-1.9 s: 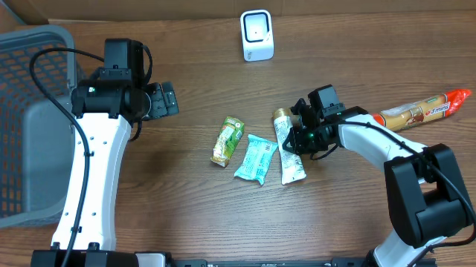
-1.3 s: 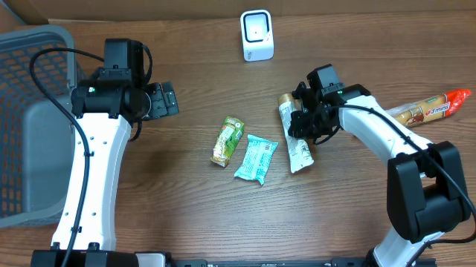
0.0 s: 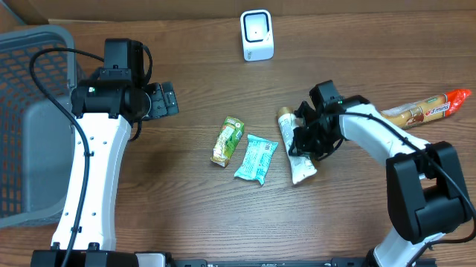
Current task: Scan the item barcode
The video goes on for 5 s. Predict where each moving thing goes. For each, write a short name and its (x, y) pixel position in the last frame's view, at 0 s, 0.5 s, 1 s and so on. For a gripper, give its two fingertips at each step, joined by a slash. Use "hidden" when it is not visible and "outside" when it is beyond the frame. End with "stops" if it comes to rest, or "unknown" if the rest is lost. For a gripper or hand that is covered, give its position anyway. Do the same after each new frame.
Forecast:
white tube with gold cap: (296, 145) (271, 85) (271, 74) (272, 16) hidden hidden (274, 19) (286, 24) (308, 32) (367, 80) (385, 97)
robot's right gripper: (292, 154)/(295, 154) (264, 97)/(267, 97) (264, 85)/(267, 85) (265, 20)/(270, 18) (266, 16)/(270, 14) (277, 25)/(279, 22) (283, 25)/(285, 22) (285, 29)/(287, 26) (295, 44)/(300, 42) (364, 82)/(367, 85) (378, 93)/(387, 105)

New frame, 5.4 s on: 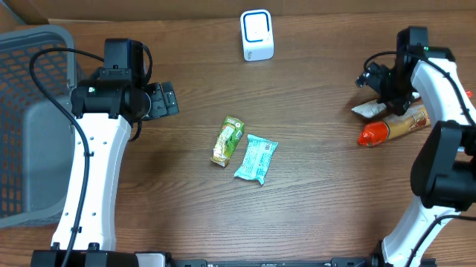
teal packet: (257, 159) (257, 159) (257, 159) (257, 159) (257, 160) (258, 166) (261, 168) stops
robot's right gripper: (358, 85)/(386, 105) (305, 85)/(336, 95) (247, 129)/(275, 127) (223, 160)/(243, 159) (234, 170)/(255, 172) (267, 166)/(289, 166) (278, 148)/(303, 149) (269, 151)/(292, 143) (266, 153)/(283, 141) (268, 161)/(282, 150) (266, 164)/(278, 155)

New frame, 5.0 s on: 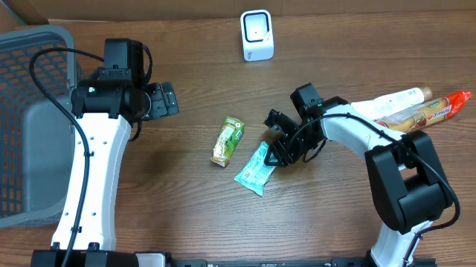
teal packet: (261, 168) (257, 170) (260, 174) (277, 126) (294, 100) (286, 57) (281, 9) (273, 5) (267, 10) (263, 20) (262, 22)
robot's right gripper: (267, 165)/(278, 156) (268, 165)/(276, 160) (275, 171)/(275, 171) (295, 116)/(295, 116) (314, 102)/(314, 102) (309, 49)/(309, 49) (286, 14)/(286, 14) (282, 8)/(282, 8) (275, 9)/(275, 9) (270, 18)/(270, 18) (270, 17)/(270, 17)

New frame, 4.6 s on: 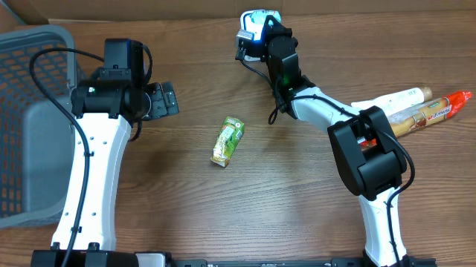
teal packet: (262, 22) (262, 22) (278, 12) hidden hidden hidden hidden (374, 73) stops
robot's right gripper: (270, 18)/(270, 18) (269, 17)/(269, 17) (287, 11)/(287, 11) (375, 68)/(375, 68) (420, 80)/(420, 80) (407, 81)/(414, 81) (373, 82)/(393, 78) (280, 93)/(292, 92) (225, 124)/(245, 128) (216, 147)/(234, 150) (234, 149)/(235, 149)

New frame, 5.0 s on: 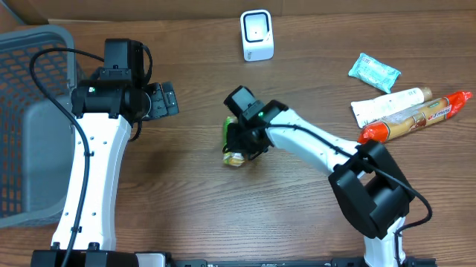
green snack pouch: (234, 141) (255, 121) (259, 122) (259, 129) (260, 131) (259, 130) (259, 135) hidden hidden hidden hidden
robot's right gripper: (234, 149)/(235, 149) (274, 125)/(275, 124) (262, 143)/(275, 131) (253, 158)/(266, 145) (266, 117)/(291, 110) (266, 143)/(288, 130) (270, 146)/(279, 140) (273, 142)/(275, 141) (292, 120)/(293, 120) (272, 144)/(280, 139) (259, 160)/(278, 148)

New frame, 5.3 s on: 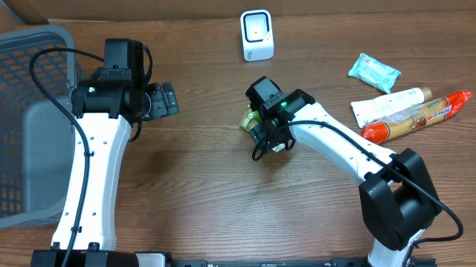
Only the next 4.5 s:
green snack pouch: (262, 131) (262, 133) (264, 127) (266, 114) (270, 90) (274, 64) (275, 34) (275, 11) (272, 12) (274, 15)
robot's right gripper: (263, 143)/(287, 129) (263, 149)/(285, 131) (286, 133)/(288, 132) (259, 128)/(261, 127) (270, 97)/(270, 97) (279, 75)/(281, 76) (281, 13)/(283, 13) (288, 25)/(289, 24) (286, 25)/(288, 24) (290, 30)/(291, 29)

